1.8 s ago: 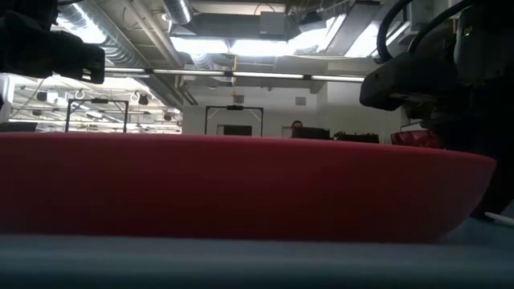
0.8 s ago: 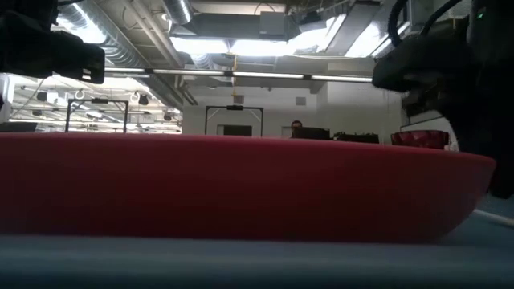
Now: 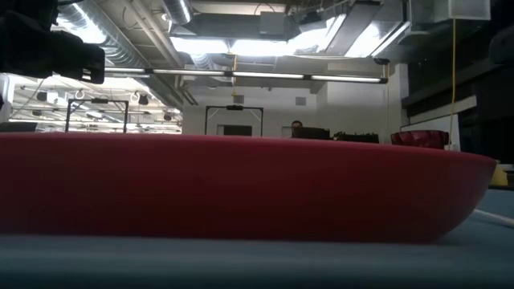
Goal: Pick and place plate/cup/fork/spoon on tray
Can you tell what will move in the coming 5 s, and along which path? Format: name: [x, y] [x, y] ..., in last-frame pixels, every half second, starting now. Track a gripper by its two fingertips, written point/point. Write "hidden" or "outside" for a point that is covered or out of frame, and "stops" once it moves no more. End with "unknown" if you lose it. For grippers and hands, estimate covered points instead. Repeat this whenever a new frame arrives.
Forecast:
orange-handled utensil: hidden hidden hidden hidden hidden [483, 122] [462, 179] [473, 207] [480, 225] stops
robot's right gripper: outside outside outside outside outside [442, 108]/[444, 108] [386, 160]/[387, 161] [403, 178]/[405, 179] [399, 177]/[407, 179] [422, 181]/[430, 182] [441, 181]/[451, 183]

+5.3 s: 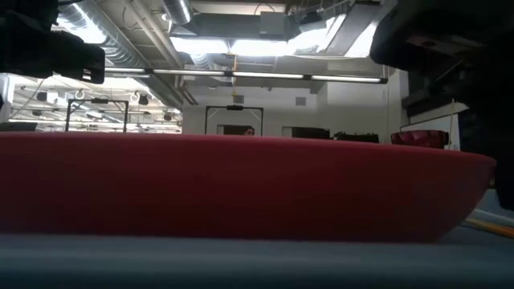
robot's right gripper: [463, 181]/[474, 184] [480, 202]/[492, 206] [475, 172]/[487, 175] [450, 100]/[458, 100] [435, 84]/[441, 83] [415, 47]/[418, 49] [413, 54]/[416, 55] [381, 73]/[384, 74] [377, 90]/[379, 90] [392, 101]/[395, 100] [390, 116]/[394, 115]

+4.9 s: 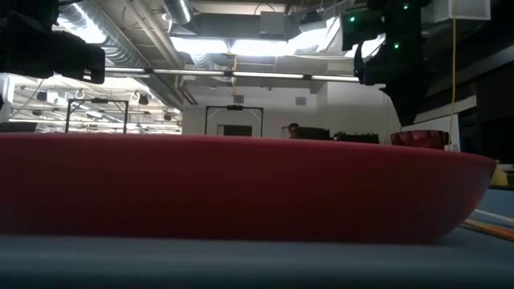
red faceted translucent cup: [419, 165] [419, 165] [424, 165] [348, 100] [251, 19] [184, 47] [166, 109] [167, 128] [171, 135] [173, 140] [171, 140]
robot's right gripper: [389, 114]/[394, 112] [387, 121]/[392, 119] [402, 138]/[406, 136] [380, 122]/[380, 122] outside outside [174, 79]/[174, 79] [201, 112]/[200, 113] [199, 110]/[196, 111] [178, 97]/[175, 99] [160, 61]/[158, 63]

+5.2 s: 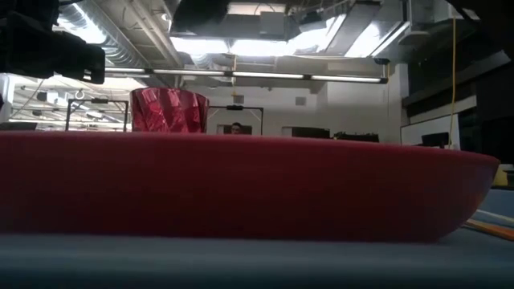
robot's left gripper: [100, 54]/[89, 50] [100, 53]/[89, 50] [100, 53]/[89, 50] [100, 54]/[89, 50] [100, 52]/[89, 50] [99, 53]/[88, 48] [89, 46]/[76, 40] [119, 64]/[111, 60] [120, 70]/[112, 66] [126, 73]/[120, 68] [125, 72]/[119, 68]
robot's right gripper: [173, 29]/[171, 33] [296, 13]/[294, 19] outside outside outside [446, 12]/[435, 18] [435, 36]/[425, 39] [421, 50]/[413, 53] [416, 70]/[407, 73] [411, 61]/[404, 64] [411, 61]/[404, 65]

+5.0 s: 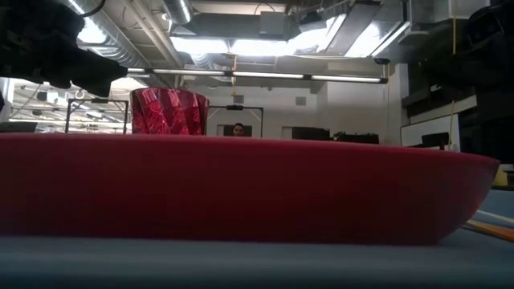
robot's right gripper: [411, 61]/[404, 65] [400, 57]/[394, 61] [397, 61]/[392, 65] [397, 61]/[392, 65] [397, 61]/[392, 65] [397, 61]/[392, 65] [397, 50]/[392, 55] [392, 68]/[387, 71] stops

